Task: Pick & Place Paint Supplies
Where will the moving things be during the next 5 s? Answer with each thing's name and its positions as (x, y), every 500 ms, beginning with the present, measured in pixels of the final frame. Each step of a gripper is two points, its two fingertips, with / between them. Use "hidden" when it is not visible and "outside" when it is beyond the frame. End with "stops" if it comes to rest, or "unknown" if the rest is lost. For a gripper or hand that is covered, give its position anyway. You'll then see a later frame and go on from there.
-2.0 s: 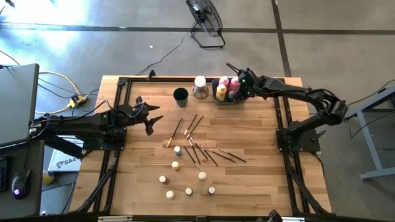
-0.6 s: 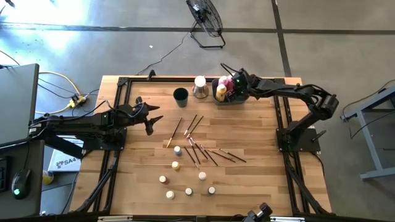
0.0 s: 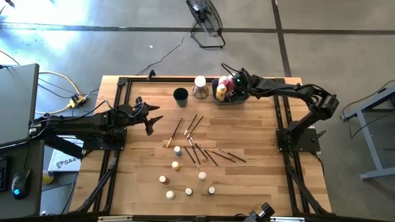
robot's left gripper: (160, 108)/(163, 116) (160, 108)/(163, 116) (160, 108)/(163, 116) (160, 108)/(163, 116) (160, 108)/(163, 116) (161, 110)/(164, 118) (165, 124)/(163, 133) (165, 131)/(162, 140) (171, 142)/(167, 150) (174, 144)/(170, 152) (176, 142)/(172, 151)
robot's right gripper: (237, 89)/(237, 89) (236, 85)/(236, 85) (236, 86)/(236, 86) (239, 85)/(239, 85) (237, 95)/(237, 95) (223, 120)/(223, 120) (224, 125)/(224, 125) stops

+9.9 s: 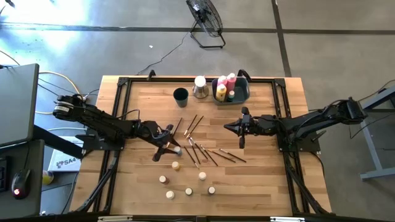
small blue paint bottle with white cap: (178, 151) (178, 150) (182, 147) (189, 131) (205, 120) (214, 119) stops
robot's left gripper: (181, 148)/(178, 154) (181, 148)/(179, 153) (183, 147)/(182, 153) (193, 127)/(192, 132) (207, 115)/(206, 120) (218, 113)/(218, 118) (218, 115)/(218, 120) (218, 114)/(218, 119) (216, 112)/(217, 117) (216, 110)/(217, 118) (214, 108)/(214, 118)

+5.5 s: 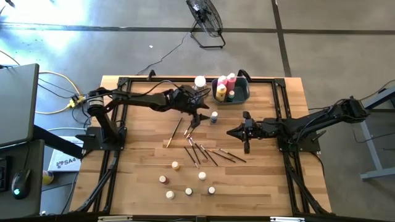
robot's left gripper: (209, 109)/(210, 119) (189, 104)/(190, 114) (169, 107)/(170, 119) (161, 110)/(162, 121) stops
robot's right gripper: (227, 133)/(227, 133) (227, 127)/(227, 127) (222, 126)/(222, 126) (214, 130)/(214, 130) (218, 124)/(218, 124) (216, 129)/(219, 121) (216, 124)/(222, 115) (212, 122)/(218, 113) (211, 119)/(217, 110) stops

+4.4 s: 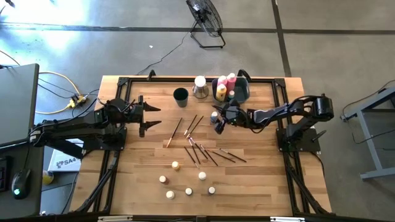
small blue paint bottle with white cap: (214, 117) (214, 117) (214, 117) (217, 115) (229, 107) (240, 97) (243, 89) (239, 86) stops
robot's right gripper: (211, 118)/(216, 110) (212, 117)/(215, 112) (212, 117)/(214, 113) (213, 114)/(216, 111) (227, 106)/(230, 103) (239, 95)/(242, 93) (241, 86)/(245, 85) stops

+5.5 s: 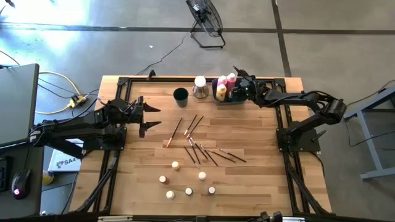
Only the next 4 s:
robot's right gripper: (240, 85)/(243, 85) (236, 88)/(242, 87) (237, 85)/(242, 83) (237, 84)/(242, 82) (229, 96)/(232, 92) (223, 116)/(225, 111) (223, 124)/(224, 118) (224, 136)/(224, 130) (220, 137)/(221, 131)

